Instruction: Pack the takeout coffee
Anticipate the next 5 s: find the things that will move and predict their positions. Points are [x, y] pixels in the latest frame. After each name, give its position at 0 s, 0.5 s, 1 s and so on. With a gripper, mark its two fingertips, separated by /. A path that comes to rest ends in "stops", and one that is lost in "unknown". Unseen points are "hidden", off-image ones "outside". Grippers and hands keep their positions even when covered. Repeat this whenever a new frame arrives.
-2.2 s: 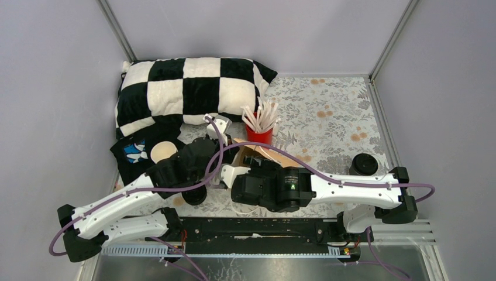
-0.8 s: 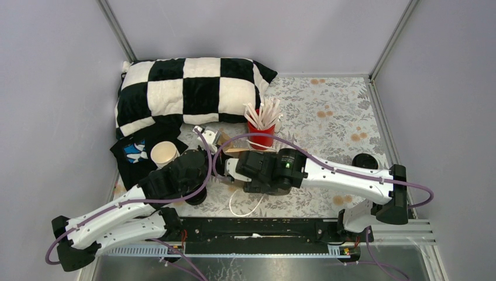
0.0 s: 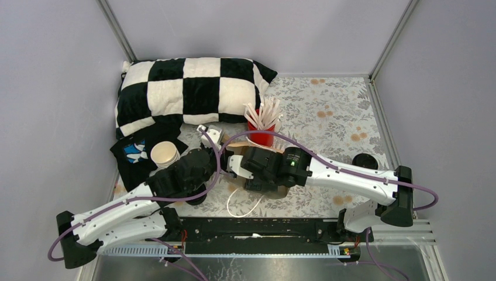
brown paper bag: [260, 170] [261, 167] [262, 164] [262, 163] [263, 163] [264, 162] [264, 160] [264, 158] [263, 157] [261, 160] [260, 163]
robot's right gripper: [267, 181]/[269, 161] [276, 176]/[278, 155] [282, 175]/[284, 155] [281, 171]/[285, 152] [279, 171]/[283, 153] [279, 169]/[283, 151] [276, 169]/[276, 151] [271, 168]/[271, 150] [267, 165]/[268, 148] [270, 175]/[273, 152] [272, 181]/[278, 158]

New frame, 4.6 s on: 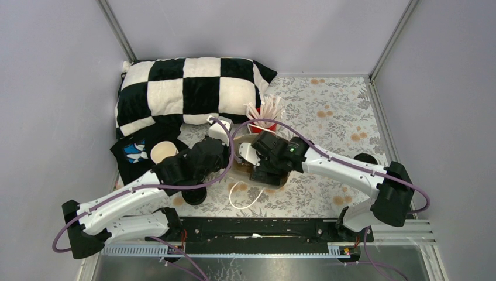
brown paper bag: [260, 161] [260, 164] [258, 165] [258, 165] [255, 168] [255, 168] [257, 166] [259, 164] [259, 164] [260, 167] [262, 172]
robot's right gripper: [270, 177]/[274, 154] [272, 178]/[278, 158] [269, 178]/[275, 161] [270, 181]/[276, 164] [268, 183]/[274, 166] [257, 181]/[260, 163] [259, 179]/[262, 158] [261, 179]/[265, 159] [268, 179]/[271, 166] [247, 175]/[262, 153] [265, 188]/[279, 168]

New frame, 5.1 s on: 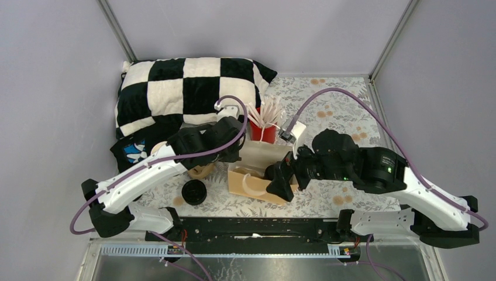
brown paper bag: [263, 173] [267, 172] [267, 172] [268, 164] [267, 166] [268, 161] [261, 165] [261, 165] [261, 165] [261, 165] [270, 165]
black lidded coffee cup: [275, 175] [277, 174] [277, 174] [281, 165] [279, 167] [280, 162] [274, 167] [274, 167] [274, 167] [274, 167] [279, 164]
robot's left gripper: [237, 153]/[237, 153] [237, 156]/[237, 156] [236, 156]/[236, 156] [235, 154]/[235, 154] [235, 154]/[235, 154] [235, 151]/[235, 151] [227, 150]/[239, 150] [215, 142]/[236, 147] [215, 133]/[236, 139] [226, 143]/[235, 143] [238, 155]/[242, 155]
robot's right gripper: [265, 188]/[279, 168] [291, 154]/[311, 148] [294, 158]/[304, 156] [300, 147]/[300, 147] [301, 146]/[301, 146] [296, 143]/[296, 143] [282, 130]/[307, 127] [352, 136]/[377, 146] [324, 134]/[347, 144] [285, 130]/[306, 136] [272, 136]/[290, 134]

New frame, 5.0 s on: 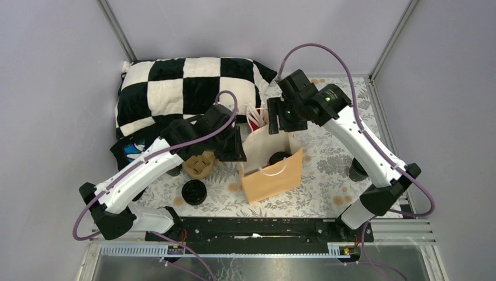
brown paper bag: [270, 165] [284, 168] [288, 168] [287, 168] [275, 167] [263, 164] [270, 161] stops
black lidded coffee cup: [280, 164] [287, 163] [291, 165] [290, 165] [277, 164] [250, 162] hidden hidden [259, 162] stops
robot's left gripper: [242, 160]/[246, 159] [246, 170]/[264, 169] [257, 135]/[281, 137] [262, 128]/[265, 129] [254, 146]/[254, 146] [261, 157]/[261, 157] [268, 164]/[274, 165] [233, 131]/[253, 138] [213, 127]/[237, 133] [206, 127]/[229, 132] [205, 127]/[228, 132]
robot's right gripper: [269, 132]/[287, 130] [272, 123]/[297, 117] [312, 134]/[341, 135] [309, 169]/[319, 174] [292, 146]/[292, 146] [279, 120]/[279, 120] [269, 119]/[271, 118] [301, 110]/[327, 108] [359, 149]/[383, 161] [355, 155]/[378, 167] [359, 157]/[377, 168]

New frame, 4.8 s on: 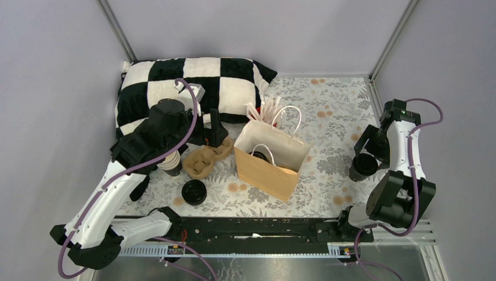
brown paper bag: [270, 161] [270, 161] [270, 161] [270, 161] [270, 161] [270, 161] [270, 161] [270, 161] [269, 160] [262, 159] [260, 162]
black lidded coffee cup: [259, 162] [259, 162] [259, 162] [259, 162] [259, 162] [259, 162] [259, 162] [259, 162] [257, 162] [248, 160] hidden
black lidded coffee cup: [363, 167] [363, 167] [363, 167] [364, 167] [365, 167] [363, 166] [352, 150] [324, 108] [285, 113] [269, 139] [259, 157]
robot's left gripper: [204, 127]/[228, 132] [206, 127]/[229, 132] [208, 126]/[231, 131] [208, 126]/[231, 131] [208, 126]/[231, 131] [207, 125]/[230, 130] [220, 123]/[240, 124] [240, 129]/[251, 131] [246, 132]/[247, 132] [232, 136]/[232, 136] [238, 136]/[238, 136]
robot's right gripper: [358, 157]/[378, 168] [356, 156]/[375, 168] [356, 157]/[376, 169] [358, 158]/[378, 170] [359, 158]/[378, 169] [360, 159]/[377, 169] [347, 146]/[365, 155] [334, 100]/[351, 104] [286, 116]/[299, 106] [272, 148]/[286, 134] [260, 162]/[273, 144]

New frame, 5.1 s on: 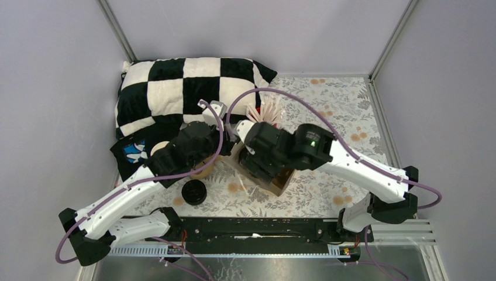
robot's left gripper: [238, 137]/[238, 137] [233, 136]/[233, 136] [231, 140]/[231, 140] [230, 143]/[230, 143] [230, 145]/[230, 145] [230, 145]/[231, 145] [227, 144]/[227, 144] [230, 147]/[230, 147] stops
robot's right gripper: [260, 173]/[272, 154] [260, 176]/[273, 158] [272, 176]/[283, 157] [270, 172]/[280, 154] [273, 167]/[282, 150] [266, 172]/[275, 155] [262, 173]/[273, 156] [260, 168]/[271, 151] [269, 167]/[280, 150] [273, 162]/[284, 146] [274, 165]/[285, 150]

